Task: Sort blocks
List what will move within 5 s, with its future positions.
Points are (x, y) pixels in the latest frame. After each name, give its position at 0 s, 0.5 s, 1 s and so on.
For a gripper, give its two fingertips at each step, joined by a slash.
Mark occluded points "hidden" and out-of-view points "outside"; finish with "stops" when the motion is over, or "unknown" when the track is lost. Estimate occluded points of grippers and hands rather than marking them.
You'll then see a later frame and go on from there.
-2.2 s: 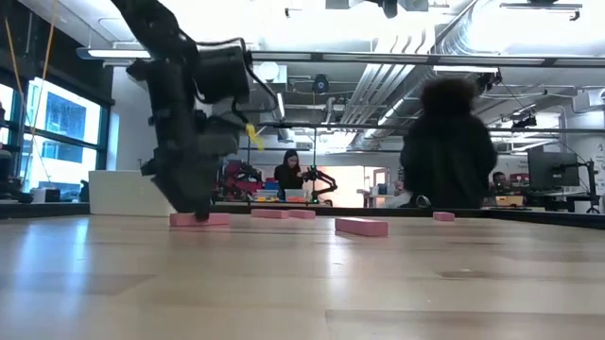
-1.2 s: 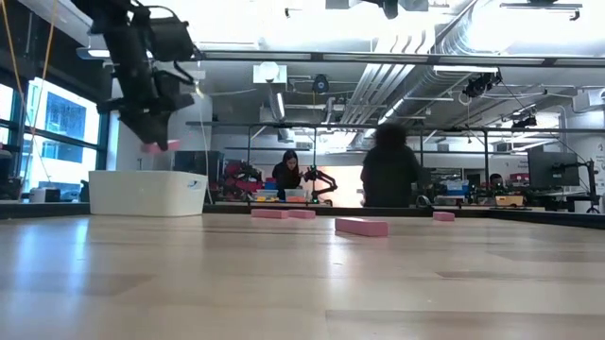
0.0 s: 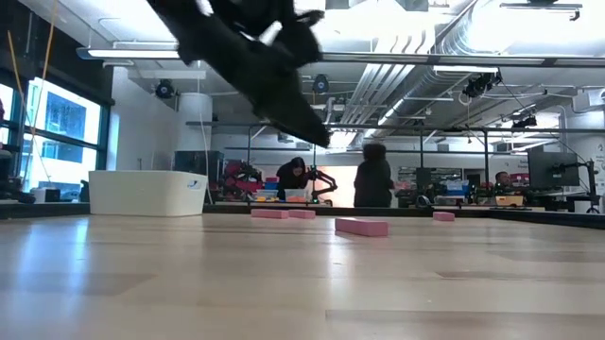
pink block: (361, 227) (361, 227) (354, 226) (240, 222) (171, 219) (171, 219) (171, 219) (172, 214) (171, 194) hidden hidden
robot's left gripper: (328, 142)/(327, 135) (366, 180)/(366, 180) (341, 218)/(341, 218) (229, 215)/(229, 215) (212, 163)/(212, 163) (196, 179)/(185, 179) (192, 196)/(163, 198) (176, 227)/(148, 229) (200, 170)/(197, 169) (183, 135)/(185, 135) (180, 140)/(195, 138)

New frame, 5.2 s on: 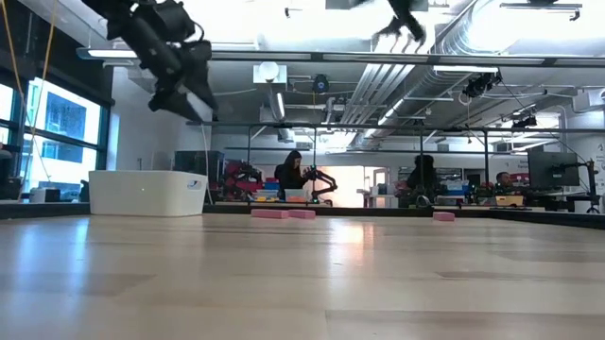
pink block: (443, 216) (443, 216) (443, 216) (435, 216) (388, 219) (368, 220) (356, 220) (349, 220) stops
robot's left gripper: (201, 125)/(215, 113) (222, 103)/(230, 77) (230, 78)/(235, 48) (230, 78)/(235, 48) (230, 79)/(235, 49) (230, 81)/(235, 51) (227, 86)/(234, 57) stops
robot's right gripper: (341, 10)/(355, 29) (431, 161)/(432, 161) (453, 192)/(453, 192) (452, 211)/(452, 211) (388, 205)/(388, 205) (350, 174)/(350, 174) (394, 212)/(394, 212) (332, 213)/(332, 213) (323, 153)/(323, 153) (352, 202)/(351, 200) (357, 229)/(355, 227)

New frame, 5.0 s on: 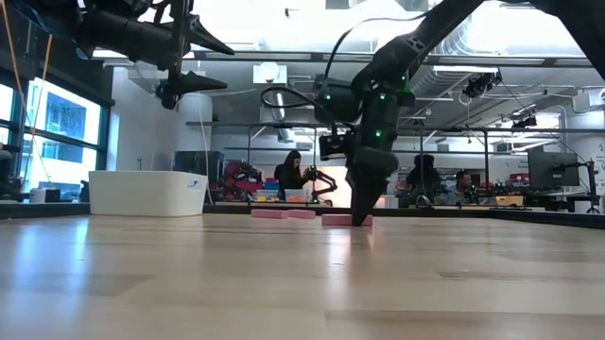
pink block: (347, 220) (336, 138) (324, 65) (321, 62) (317, 59) (236, 101) (186, 141) (157, 170) hidden hidden hidden
pink block: (301, 214) (301, 214) (301, 214) (301, 214) (301, 214) (301, 214) (301, 214) (301, 214) (301, 214) (301, 213) (301, 167)
robot's left gripper: (228, 86)/(235, 56) (237, 61)/(238, 35) (294, 32)/(282, 41) (329, 41)/(317, 57) (322, 59)/(321, 61) (243, 110)/(242, 111) (136, 147)/(138, 147) (146, 153)/(163, 151) (237, 53)/(243, 24) (240, 38)/(247, 5) (243, 30)/outside
robot's right gripper: (357, 229)/(355, 227) (346, 151)/(346, 152) (332, 77)/(332, 77) (330, 65)/(330, 65) (327, 62)/(328, 65) (316, 16)/(320, 45) (323, 69)/(330, 89) (319, 76)/(328, 94) (310, 162)/(326, 172) (302, 202)/(320, 206) (317, 210)/(318, 210)

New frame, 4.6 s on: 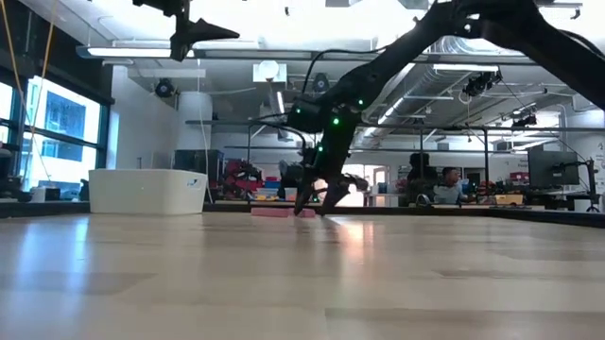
pink block: (301, 212) (301, 156) (302, 99) (301, 51) (296, 37) (294, 33) (223, 88) (168, 136) hidden hidden hidden
robot's left gripper: (240, 37)/(247, 4) (243, 28)/outside (240, 40)/(245, 10) (279, 46)/(268, 54) (301, 35)/(292, 51) (296, 39)/(295, 42) (240, 93)/(240, 94) (148, 149)/(150, 150) (146, 161)/(160, 161) (214, 132)/(228, 126) (268, 173)/(277, 173)
robot's right gripper: (304, 208)/(321, 211) (324, 210)/(326, 210) (322, 144)/(322, 144) (333, 58)/(333, 58) (325, 44)/(325, 44) (319, 37)/(319, 39) (325, 7)/(331, 40) (327, 35)/(336, 61) (329, 35)/(337, 61) (308, 34)/(320, 57) (303, 20)/(314, 47)

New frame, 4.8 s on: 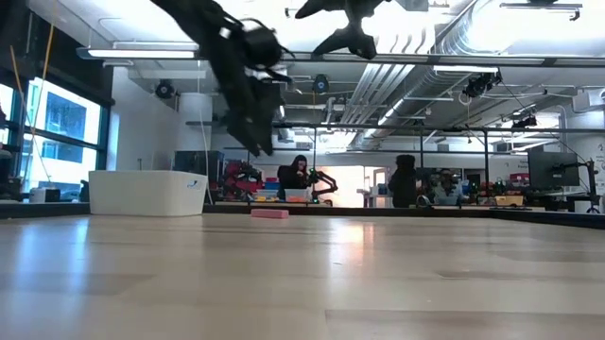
pink block: (269, 213) (269, 213) (269, 213) (269, 213) (263, 214) (260, 218) (275, 222) (285, 222) (285, 222) (285, 222) (259, 220)
robot's left gripper: (256, 156)/(268, 154) (267, 193)/(273, 193) (259, 200)/(259, 200) (264, 202)/(264, 202) (267, 214)/(267, 214) (224, 221)/(224, 221) (279, 206)/(279, 206) (283, 175)/(283, 174) (295, 188)/(284, 190) (286, 217)/(274, 216) (257, 226)/(256, 225)
robot's right gripper: (304, 26)/(316, 52) (302, 13)/(313, 43) (301, 15)/(313, 44) (296, 11)/(308, 40) (295, 9)/(307, 39) (298, 11)/(310, 40) (297, 7)/(308, 37) outside/(306, 28) outside/(307, 23) stops

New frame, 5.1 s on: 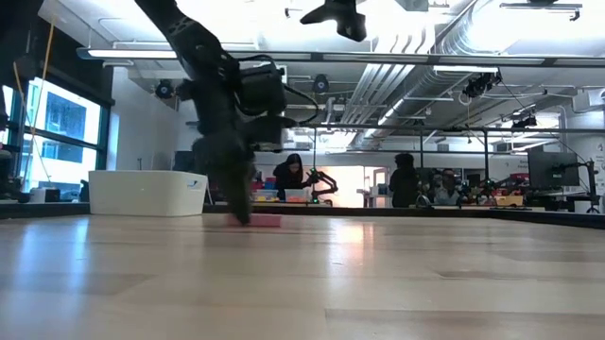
pink block: (253, 220) (189, 155) (159, 160) hidden hidden hidden hidden hidden hidden hidden hidden
robot's left gripper: (248, 221)/(247, 221) (188, 156)/(191, 156) (157, 158)/(170, 156) (224, 58)/(226, 32) (188, 41)/(187, 35) (167, 43)/(167, 43) stops
robot's right gripper: outside/(303, 21) outside/(300, 29) outside/(297, 26) outside/(297, 25) outside outside outside outside (473, 2)/(473, 2) (466, 47)/(466, 47) (472, 40)/(472, 40)

